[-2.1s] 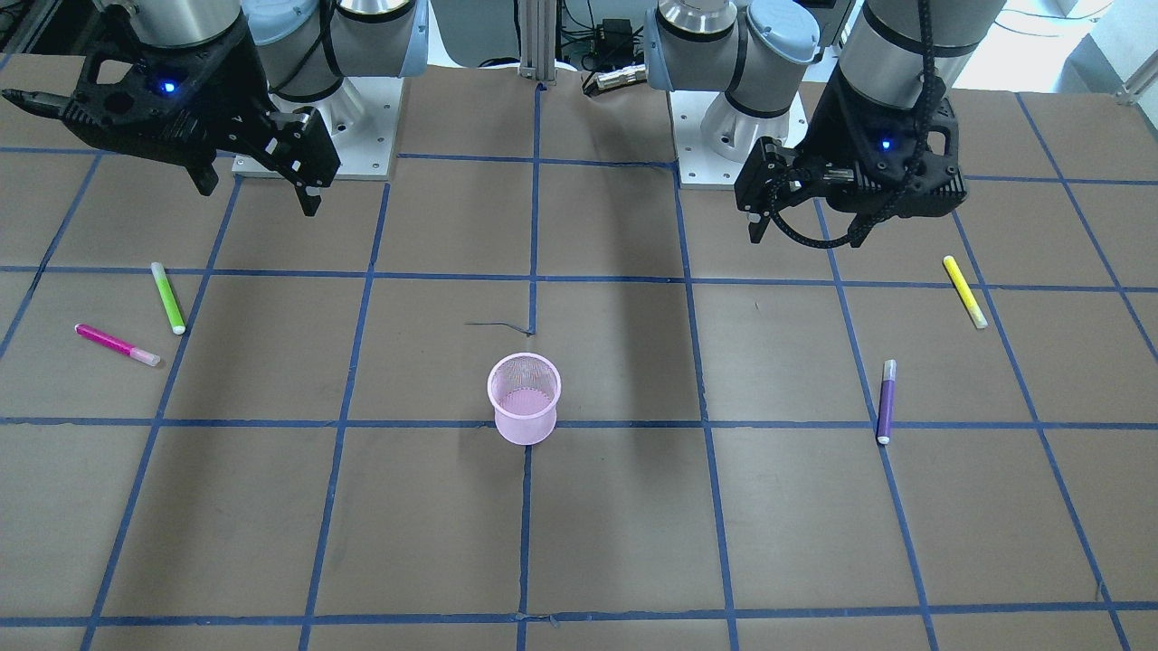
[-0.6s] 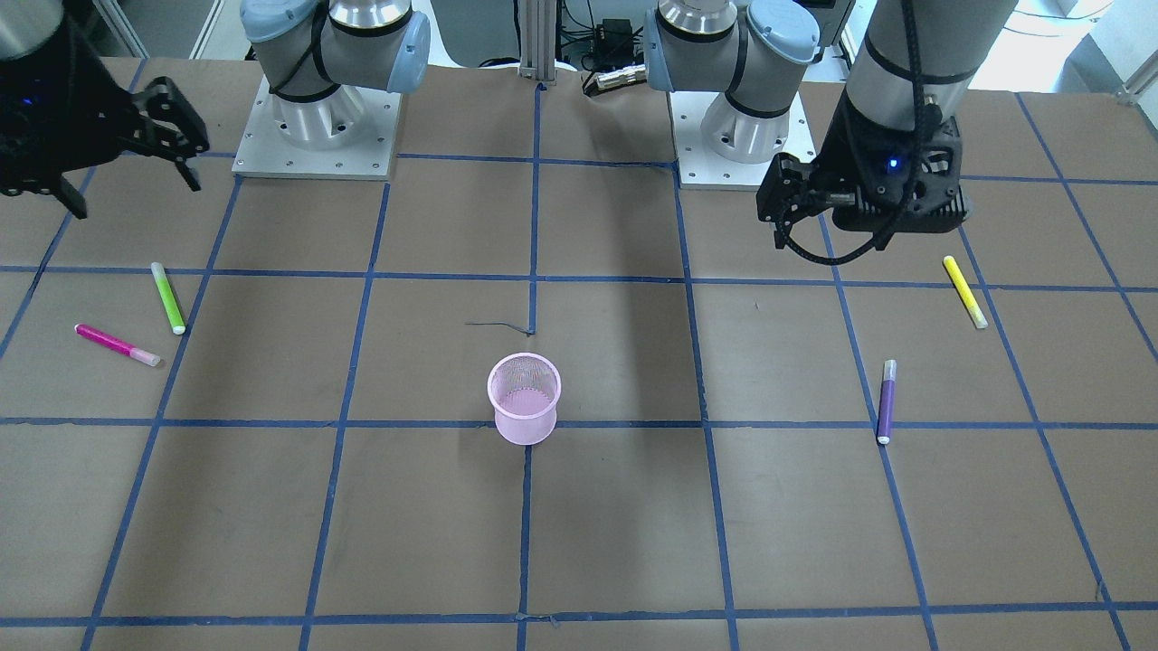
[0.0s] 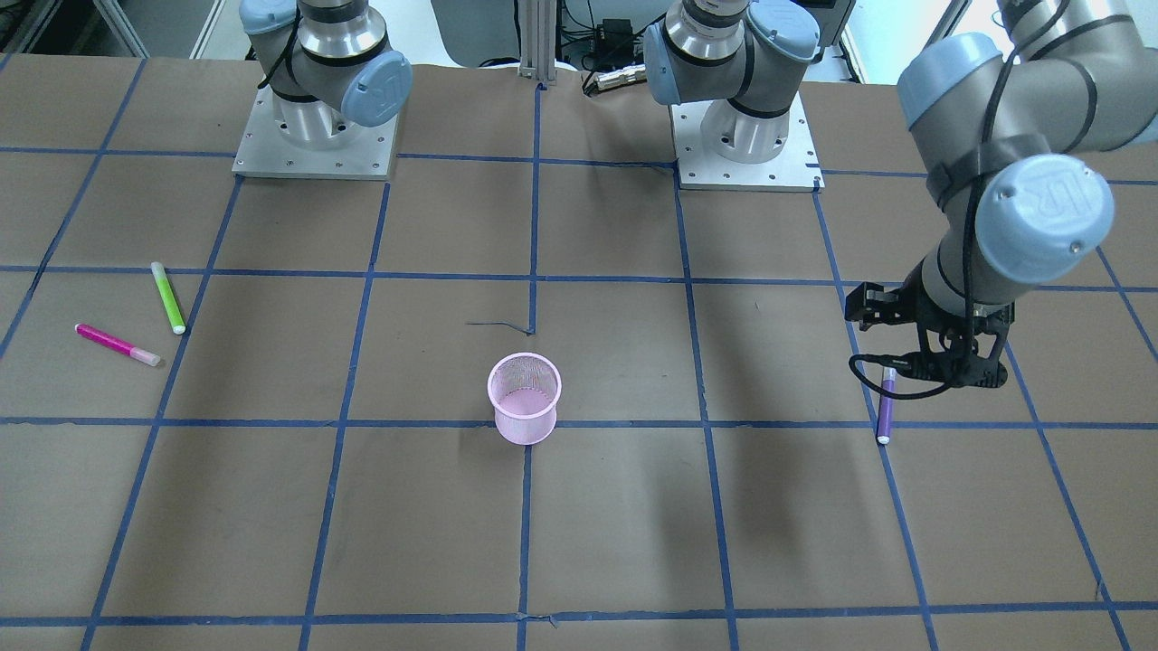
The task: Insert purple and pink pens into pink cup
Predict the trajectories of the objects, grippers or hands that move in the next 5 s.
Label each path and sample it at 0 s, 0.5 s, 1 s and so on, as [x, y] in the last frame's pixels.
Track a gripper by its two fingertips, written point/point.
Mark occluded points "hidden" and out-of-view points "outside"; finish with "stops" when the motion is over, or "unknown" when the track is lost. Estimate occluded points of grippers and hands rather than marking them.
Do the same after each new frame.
pink pen: [118, 344] [118, 344] [118, 344] [118, 344] [118, 344] [116, 345] [114, 346] [99, 346] [108, 340] [196, 338] [318, 354]
robot's left gripper: [944, 329]/[864, 322] [944, 395]/[871, 382] [946, 425]/[877, 411] [934, 430]/[867, 418] [918, 431]/[855, 423] [915, 431]/[856, 423] [906, 431]/[861, 426] [898, 433]/[868, 429] [891, 432]/[871, 430] [894, 438]/[882, 436] [897, 440]/[885, 439]
robot's right gripper: outside outside [41, 288]/outside [93, 306]/[56, 357] [99, 314]/[68, 355] [98, 325]/[72, 360] [89, 339]/[82, 349] [70, 335]/[62, 345] [38, 320]/[29, 331] [162, 313]/[152, 326] [305, 328]/[297, 341]

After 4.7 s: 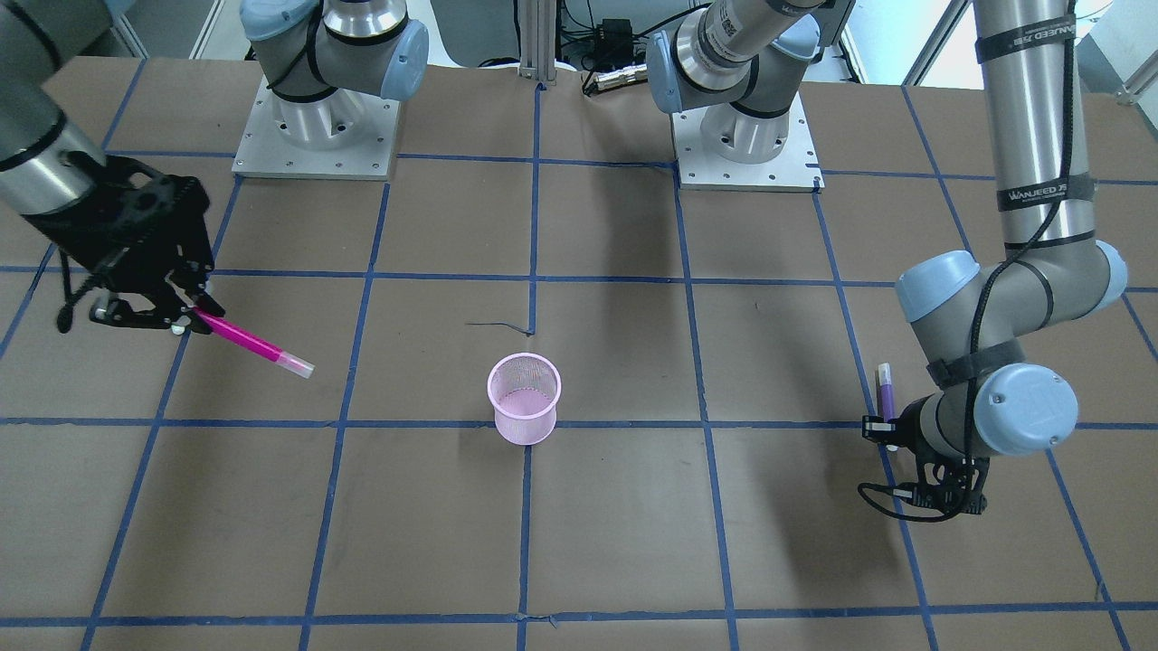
pink pen: [252, 342] [362, 361] [472, 381] [506, 389] [512, 390] stops
purple pen: [888, 407] [889, 408] [890, 409] [886, 410] [866, 411] [839, 412] [811, 414] [758, 401] [692, 385] [631, 375] [571, 366]
robot's left gripper: [895, 439]/[883, 438] [898, 440]/[886, 439] [899, 441]/[887, 439] [893, 443]/[881, 442] [893, 443]/[881, 442] [890, 444]/[877, 443] [831, 450]/[819, 448] [732, 424]/[716, 421] [624, 400]/[608, 397] [576, 387]/[560, 384] [559, 381]/[544, 379]
robot's right gripper: [221, 317]/[211, 330] [366, 337]/[360, 350] [457, 346]/[453, 358] [459, 340]/[456, 353] [467, 333]/[461, 360] [455, 320]/[435, 390] [326, 288]/[251, 356] [322, 222]/[214, 256] [326, 234]/[220, 245] [321, 227]/[218, 229] [319, 224]/[216, 226]

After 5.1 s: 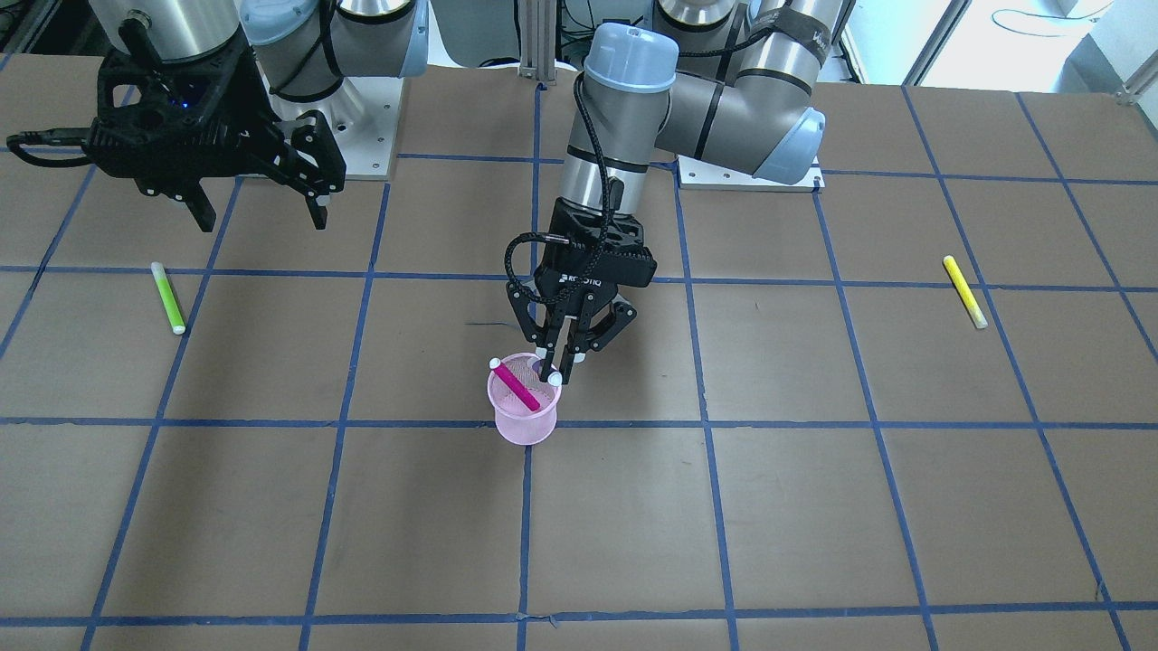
purple pen: [557, 363] [555, 369] [553, 375] [550, 381] [541, 389] [533, 396] stops
robot's left gripper: [557, 382]/[542, 380] [554, 392]/[540, 391] [553, 396]/[539, 395] [554, 396]/[540, 395] [553, 400]/[539, 398] [558, 401]/[533, 398] [600, 396]/[522, 390] [678, 372]/[595, 370] [778, 275]/[691, 266] [844, 223]/[756, 215] [853, 233]/[765, 225]

